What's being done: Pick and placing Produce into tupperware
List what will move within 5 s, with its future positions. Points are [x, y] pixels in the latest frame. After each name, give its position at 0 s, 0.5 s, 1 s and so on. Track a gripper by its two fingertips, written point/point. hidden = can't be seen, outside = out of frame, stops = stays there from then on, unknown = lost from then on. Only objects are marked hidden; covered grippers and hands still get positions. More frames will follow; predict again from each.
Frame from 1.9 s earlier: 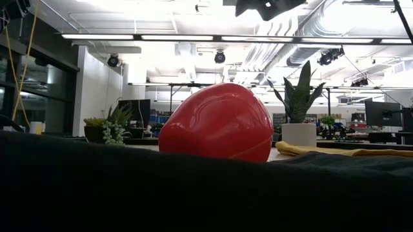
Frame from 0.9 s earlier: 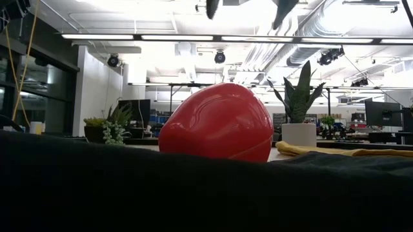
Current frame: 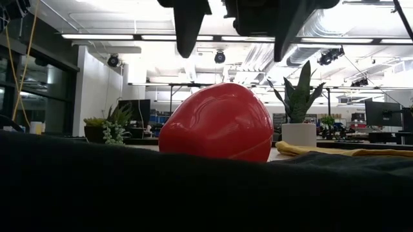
robot's right gripper: [187, 57]/[274, 59] [168, 45]/[253, 56] [133, 22]/[215, 39] [153, 25]/[246, 37] [133, 5]/outside [98, 0]/outside [109, 38]/[227, 39] [168, 77]/[304, 75] [140, 146]/[281, 172] [155, 153]/[280, 175] [166, 155]/[265, 171]

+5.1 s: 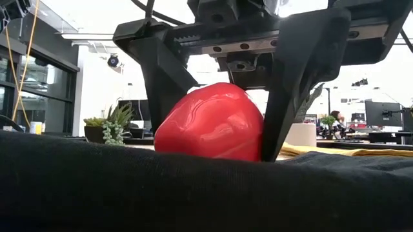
red plastic fruit: [211, 126] [212, 126] [208, 126] [195, 116] [190, 75] [167, 9] hidden hidden hidden hidden [213, 48]
robot's right gripper: [168, 155]/[265, 170] [177, 156]/[262, 167] [178, 156]/[262, 167] [159, 149]/[244, 161] [161, 97]/[245, 101] outside outside outside outside outside/[218, 9] [202, 45]/[213, 57]

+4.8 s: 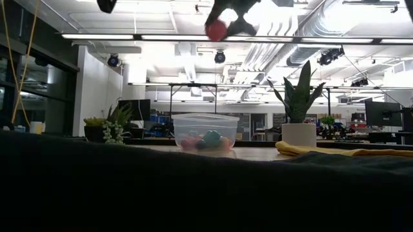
red plastic fruit: [216, 30] [209, 75] [208, 99] [204, 110] [199, 121] [196, 130] stops
robot's left gripper: outside outside outside outside outside outside outside [102, 19]/[102, 19] [104, 23]/[104, 23] [108, 51]/[108, 51] [99, 33]/[99, 33]
robot's right gripper: [207, 23]/[218, 37] [200, 72]/[213, 81] [199, 97]/[212, 104] [198, 106]/[211, 113] [193, 103]/[211, 112] [194, 26]/[208, 44] outside outside outside outside outside

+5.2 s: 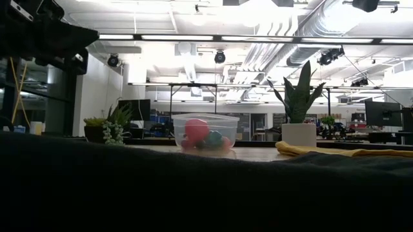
robot's left gripper: [99, 35]/[99, 35] [98, 46]/[98, 46] stops
robot's right gripper: outside outside outside outside outside [332, 4]/[332, 4] [322, 59]/[322, 59] [322, 63]/[322, 63] stops

